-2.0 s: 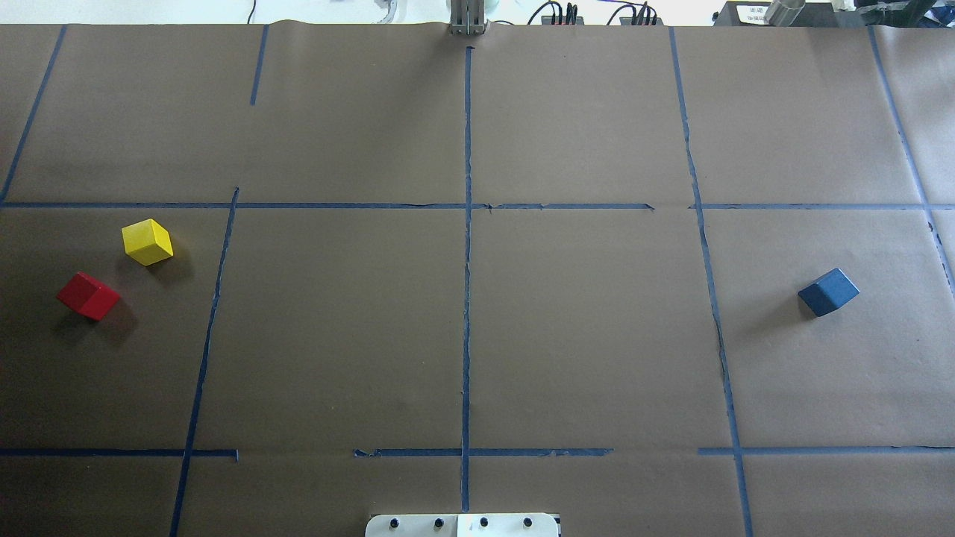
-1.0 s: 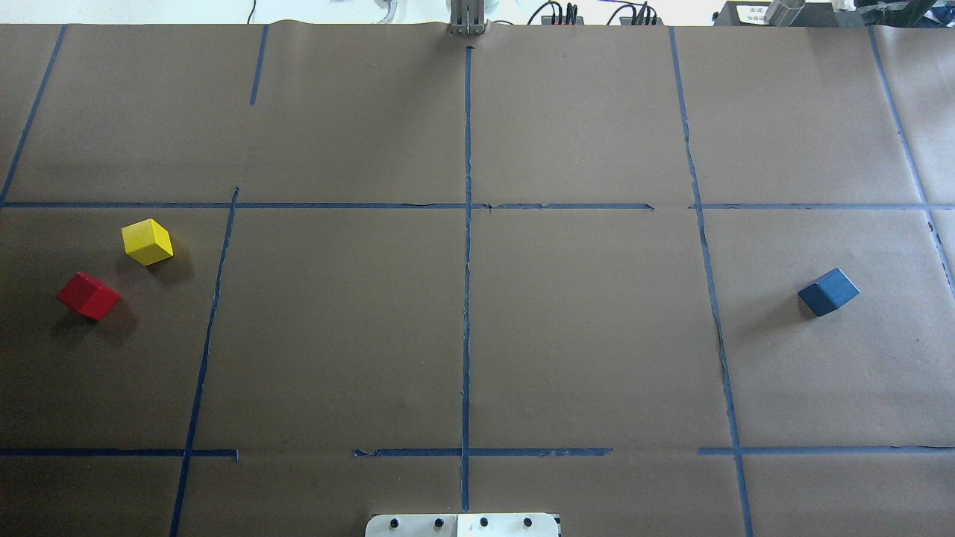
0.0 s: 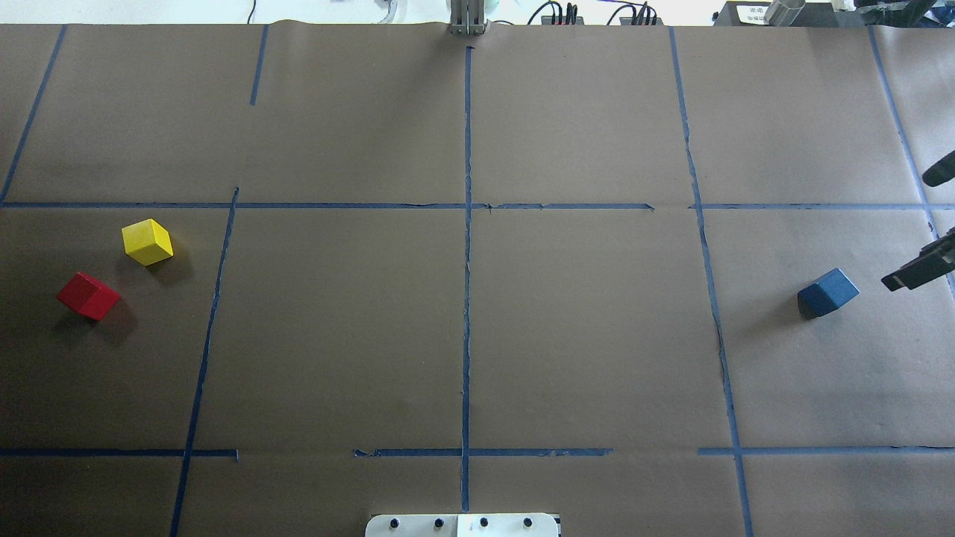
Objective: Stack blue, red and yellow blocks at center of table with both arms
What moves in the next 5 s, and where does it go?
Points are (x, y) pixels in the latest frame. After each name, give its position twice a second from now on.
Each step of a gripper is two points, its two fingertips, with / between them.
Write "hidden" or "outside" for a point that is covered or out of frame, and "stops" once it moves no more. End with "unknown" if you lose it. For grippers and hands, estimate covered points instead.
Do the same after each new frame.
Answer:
blue block: (828, 292) (828, 292) (828, 292) (815, 288) (738, 280) (583, 278) (489, 272) (474, 274) stops
robot's right gripper: (886, 284)/(924, 256) (823, 290)/(862, 263) (815, 301)/(853, 273) (806, 298)/(828, 281) (725, 279)/(751, 267) (558, 279)/(590, 278) (470, 268)/(503, 269) (455, 274)/(487, 274) (457, 279)/(488, 278) (443, 275)/(493, 272) (477, 242)/(536, 241)

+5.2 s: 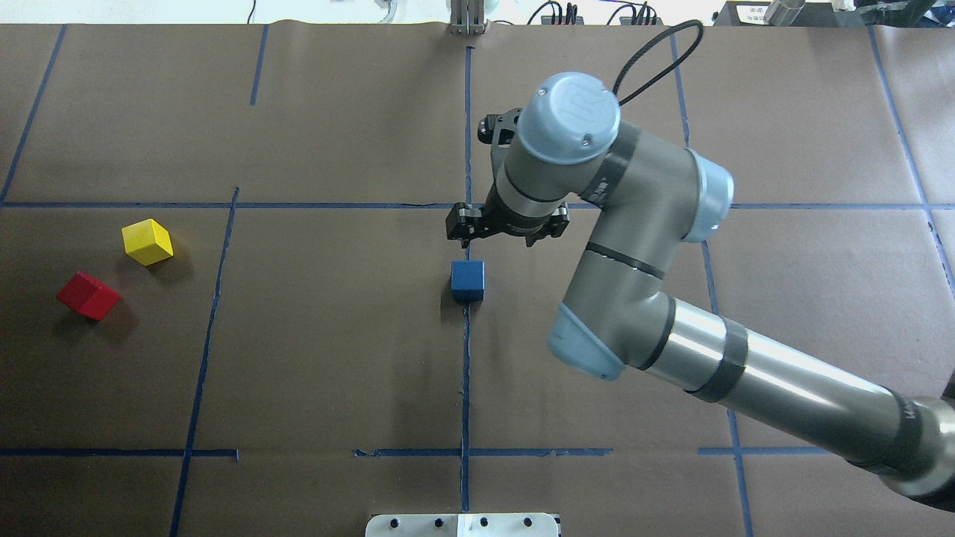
red block: (88, 297) (88, 297) (88, 297) (93, 294) (109, 285) (124, 276) (257, 267) (416, 276) (460, 271) stops
robot's left gripper: outside (10, 262)/(46, 295) (34, 271)/(71, 301) (61, 280)/(101, 305) (70, 285)/(104, 307) (115, 272)/(141, 283) (273, 269)/(304, 268) (411, 275)/(447, 272) (445, 271)/(480, 271) stops
robot's right gripper: (515, 238)/(574, 239) (585, 254)/(645, 257) (587, 261)/(647, 263) (580, 271)/(639, 272) (579, 271)/(638, 271) (592, 271)/(652, 271) (669, 272)/(731, 273) (755, 261)/(819, 258) (774, 260)/(838, 258) stops

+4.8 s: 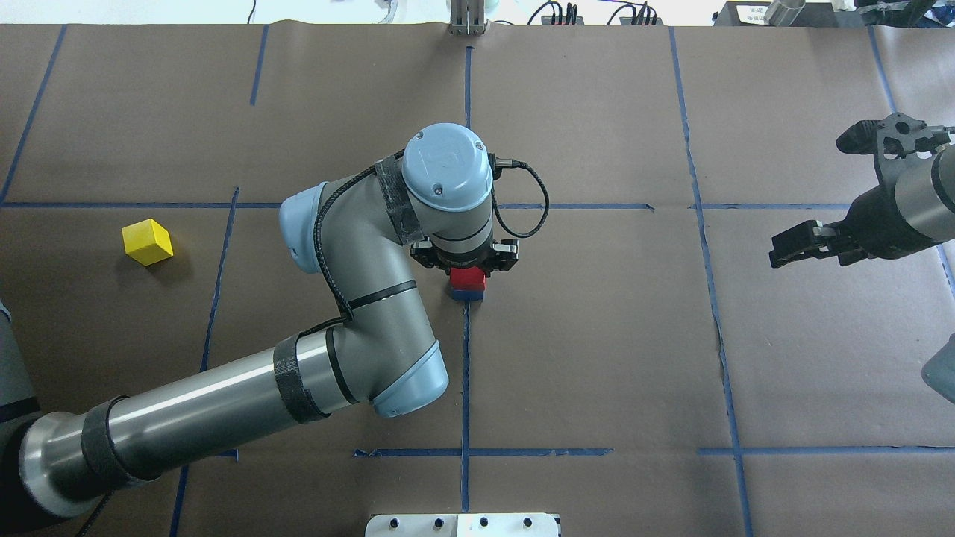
robot's left gripper: (452, 270)/(486, 272) (449, 267)/(483, 269) (448, 266)/(485, 269) (442, 245)/(502, 247) (346, 212)/(408, 213) (190, 208)/(251, 211) (109, 232)/(170, 224) (99, 246)/(157, 233) (103, 247)/(160, 233) (110, 245)/(166, 230) (120, 242)/(171, 229)

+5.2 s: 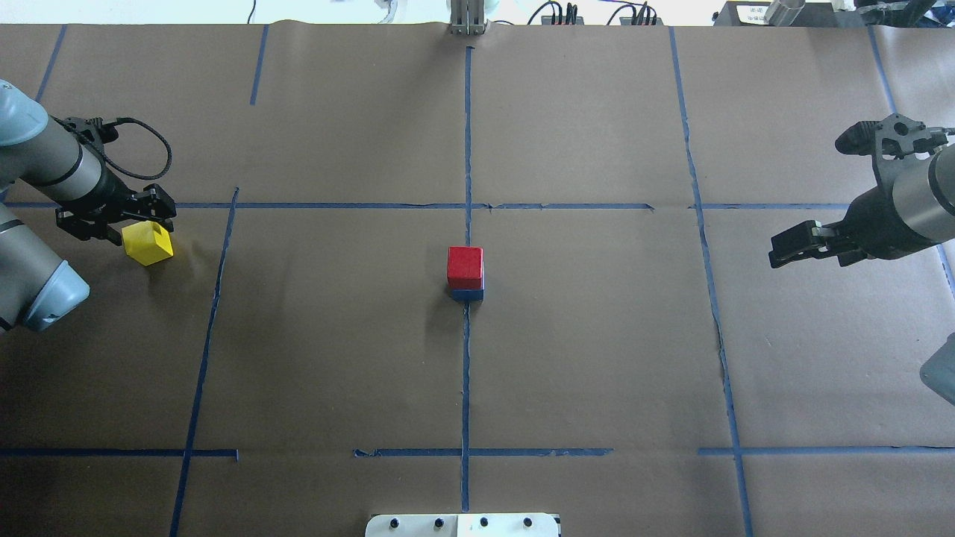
yellow block: (148, 242) (207, 226) (279, 229) (358, 241) (437, 253) (464, 257) stops
robot's left gripper: (128, 240)/(170, 229) (179, 220)/(212, 212) (322, 229)/(359, 225) (422, 244)/(459, 244) (446, 247)/(482, 249) (447, 248)/(482, 250) (444, 247)/(487, 249) (434, 231)/(497, 234) (323, 184)/(389, 186) (60, 177)/(121, 194) outside
robot's right gripper: (773, 260)/(837, 259) (770, 257)/(834, 254) (773, 257)/(837, 255) (772, 258)/(837, 256) (770, 258)/(834, 256) (769, 257)/(833, 255) (769, 257)/(832, 255) (770, 256)/(834, 254) (810, 247)/(876, 244) (915, 239)/outside outside

